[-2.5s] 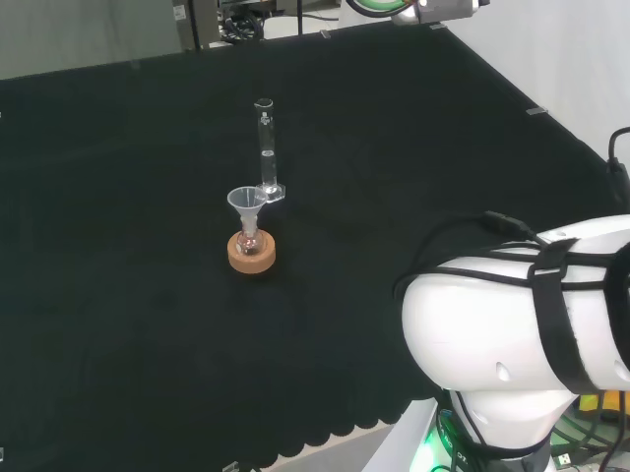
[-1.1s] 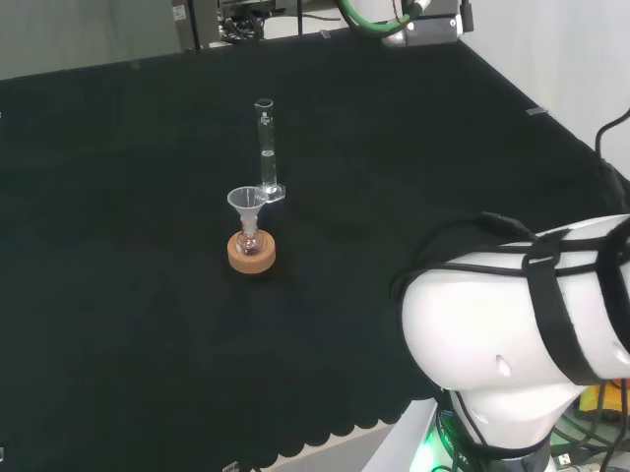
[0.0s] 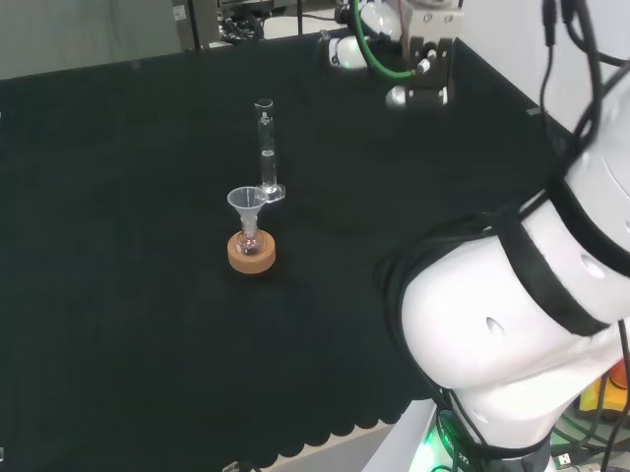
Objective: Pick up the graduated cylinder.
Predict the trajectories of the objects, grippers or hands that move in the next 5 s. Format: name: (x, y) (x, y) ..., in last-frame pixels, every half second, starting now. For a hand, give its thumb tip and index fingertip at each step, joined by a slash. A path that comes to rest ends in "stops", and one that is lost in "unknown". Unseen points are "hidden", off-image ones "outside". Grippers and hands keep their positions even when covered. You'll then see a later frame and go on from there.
robot hand: (320, 47)/(337, 10) (305, 84)/(321, 45) (320, 52)/(330, 13) (315, 34)/(332, 2) (294, 110)/(302, 66) (293, 125)/(298, 79) (281, 135)/(285, 90) (273, 142)/(272, 98) (265, 147)/(262, 103) (260, 150)/(258, 105) (257, 151)/(257, 107)

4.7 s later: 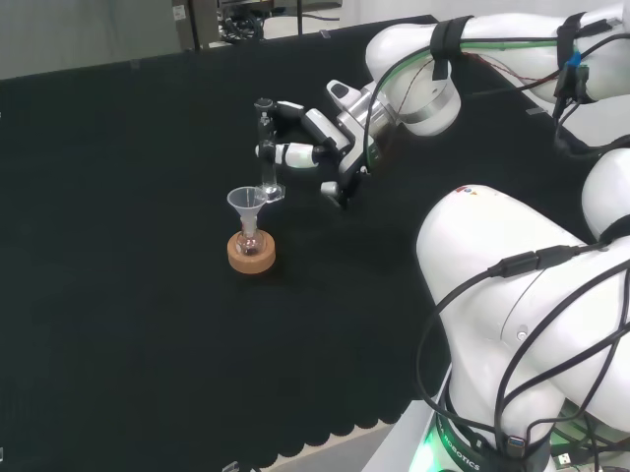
robot hand: (258, 150)/(257, 106) (257, 152)/(257, 108) (257, 153)/(257, 112) (254, 153)/(252, 116) (255, 153)/(253, 117) (255, 148)/(253, 114) (256, 141)/(253, 108) (257, 144)/(253, 110) (257, 148)/(253, 117) (256, 152)/(252, 123) (256, 154)/(252, 127)

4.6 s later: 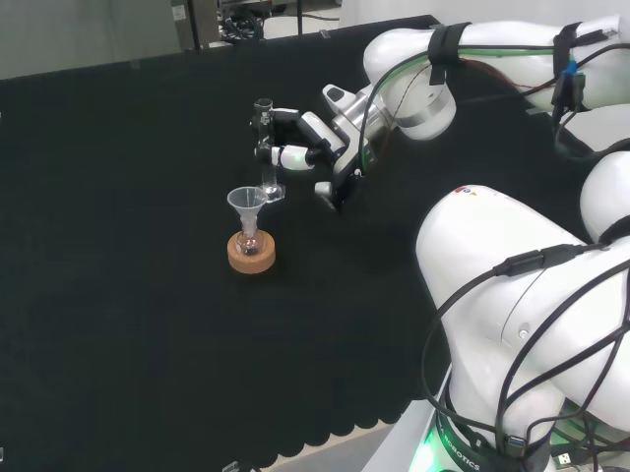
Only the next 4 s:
glass graduated cylinder: (268, 152) (268, 153) (268, 153) (268, 153) (270, 145) (283, 133) (296, 124) (310, 126) (320, 130)
robot hand: (256, 153)/(252, 124) (256, 154)/(252, 127) (256, 155)/(253, 130) (256, 155)/(253, 134) (259, 148)/(255, 126) (271, 136)/(266, 116) (283, 128)/(278, 109) (297, 130)/(290, 112) (306, 134)/(299, 116)

